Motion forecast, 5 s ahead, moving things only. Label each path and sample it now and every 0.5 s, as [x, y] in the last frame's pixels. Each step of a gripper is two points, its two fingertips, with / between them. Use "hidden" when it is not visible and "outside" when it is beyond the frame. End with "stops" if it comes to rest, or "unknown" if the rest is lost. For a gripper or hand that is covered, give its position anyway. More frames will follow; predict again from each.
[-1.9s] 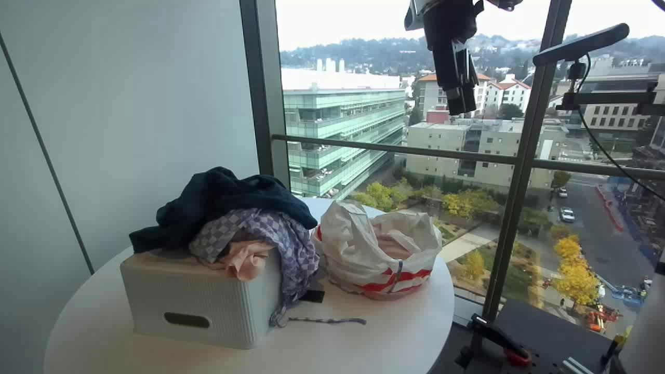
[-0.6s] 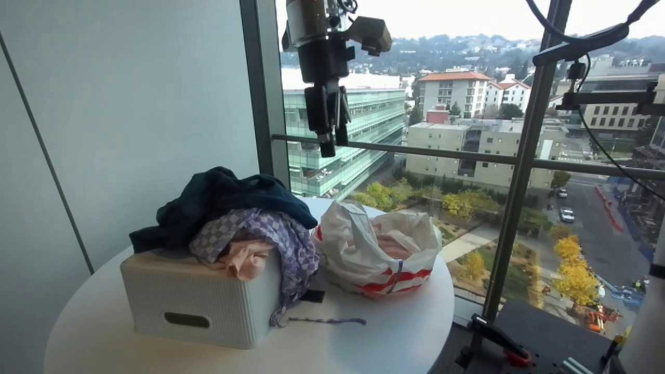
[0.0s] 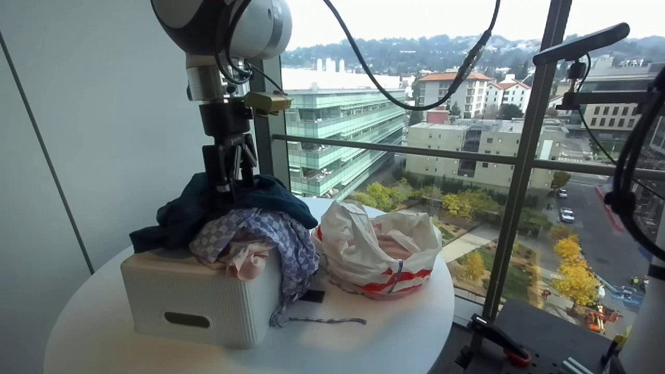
dark teal garment: [216, 209] [216, 209] [216, 209] [217, 210] [214, 204] [209, 192] [206, 181] [209, 181] [217, 203] [224, 220] [224, 221]
purple checkered garment: [267, 247] [266, 246] [266, 245] [267, 245] [266, 238] [263, 225] [259, 214] [258, 216] [263, 242] [268, 263] [268, 263]
pale pink garment: [239, 255] [240, 255] [240, 255] [240, 254] [238, 251] [234, 245] [232, 241] [232, 240] [235, 244] stops
gripper: [250, 186]/[233, 202] [226, 181]/[209, 198] [229, 185]/[216, 205] [228, 202]/[220, 214] [234, 199]/[232, 203] [228, 164]/[224, 166] [222, 115]/[218, 116] [219, 149]/[215, 150] [226, 181]/[219, 186] [224, 170]/[210, 186] [227, 197]/[215, 221]

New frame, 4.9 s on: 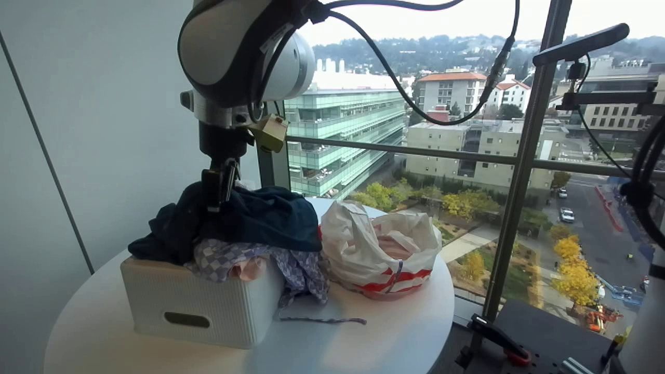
dark teal garment: [224, 221] [224, 222] [224, 222] [226, 203] [229, 171] [248, 128] [288, 99] [322, 109] [349, 140] [375, 170] [391, 186]
purple checkered garment: [268, 263] [268, 263] [268, 264] [267, 256] [265, 244] [263, 238] stops
pale pink garment: [237, 247] [237, 247] [237, 247] [235, 244] [232, 237] [227, 231] stops
gripper: [229, 196]/[217, 219] [217, 196]/[202, 219] [205, 203]/[198, 214] [199, 199]/[198, 200] [210, 121]/[208, 122] [237, 59]/[235, 59] [282, 22]/[280, 22] [341, 37]/[339, 38] [377, 73]/[375, 74] [385, 108]/[383, 109] [400, 117]/[398, 118]

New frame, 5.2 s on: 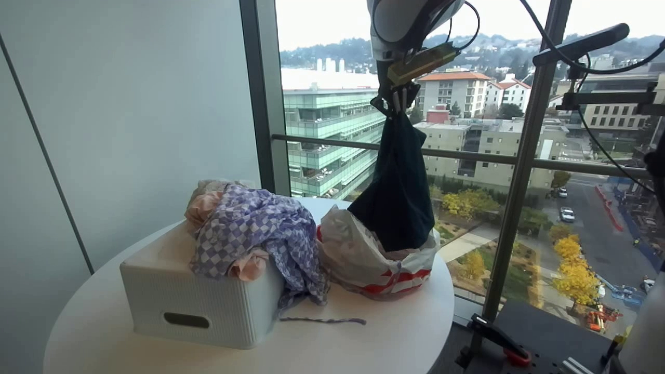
dark teal garment: [395, 190] [395, 210] [396, 229] [395, 247] [390, 253] [381, 248] [372, 245] [364, 241] [357, 239] stops
white and red plastic bag: [376, 256] [376, 257] [375, 259] [375, 260] [375, 259] [371, 256] [366, 253] [361, 249] stops
gripper: [399, 124]/[397, 125] [370, 166]/[369, 167] [390, 207]/[389, 209] [384, 236]/[383, 237] [380, 257]/[379, 258] [370, 245]/[364, 252] [364, 186]/[346, 202] [354, 171]/[337, 190] [364, 173]/[355, 197] [383, 144]/[377, 170] [359, 118]/[344, 142]

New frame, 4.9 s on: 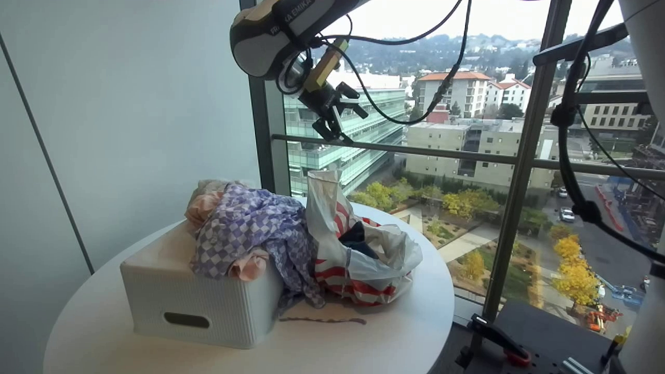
purple checkered garment: [259, 237] [259, 237] [259, 237] [259, 238] [259, 240] [261, 246] [263, 247] [265, 246] [268, 203] [251, 156] [220, 132]
pale pink garment: [226, 229] [226, 229] [226, 229] [226, 229] [225, 228] [222, 227] [222, 226] [222, 224] [226, 206] [218, 180] [192, 157]
gripper: [365, 117]/[352, 142] [307, 137]/[282, 155] [254, 185]/[222, 198] [257, 190]/[230, 203] [276, 195]/[251, 208] [288, 219]/[264, 234] [282, 232]/[271, 240] [276, 225]/[274, 226] [266, 160]/[264, 161] [245, 103]/[243, 103] [209, 42]/[207, 42]

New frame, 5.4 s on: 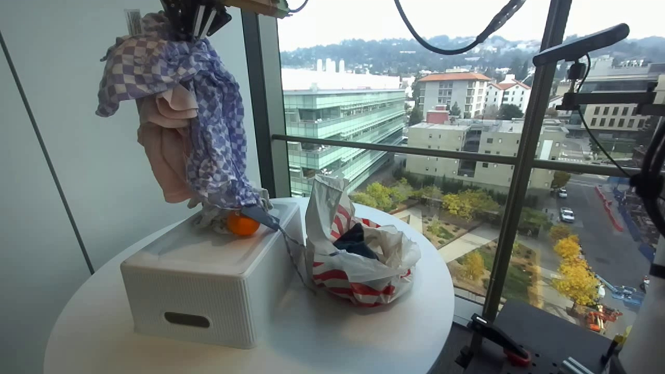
purple checkered garment: [194, 112] [206, 185] [208, 219] [206, 235] [204, 246] [204, 246] [204, 246] [205, 244] [205, 242] [209, 233] [221, 201]
pale pink garment: [170, 139] [187, 201] [191, 220] stops
gripper: [185, 48]/[182, 48] [207, 149]/[205, 150] [223, 193]/[217, 198] [235, 174]/[213, 188] [246, 189]/[221, 206] [242, 197]/[216, 215] [232, 185]/[208, 207] [235, 188]/[213, 213] [227, 197]/[214, 211] [223, 181]/[222, 182] [222, 139]/[221, 139]

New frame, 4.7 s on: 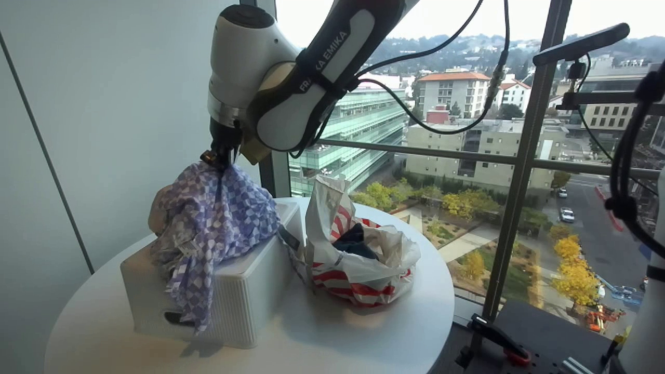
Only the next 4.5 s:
purple checkered garment: [213, 225] [225, 188] [245, 149] [270, 110] [294, 71] [351, 60] [349, 89] [354, 104] [388, 104] [431, 96]
gripper: [223, 170]/[222, 170] [222, 119]/[221, 120] [233, 65]/[231, 65] [253, 17]/[251, 17] outside outside [353, 3]/[352, 3] [356, 33]/[355, 33] [394, 24]/[393, 24] [438, 12]/[437, 13]

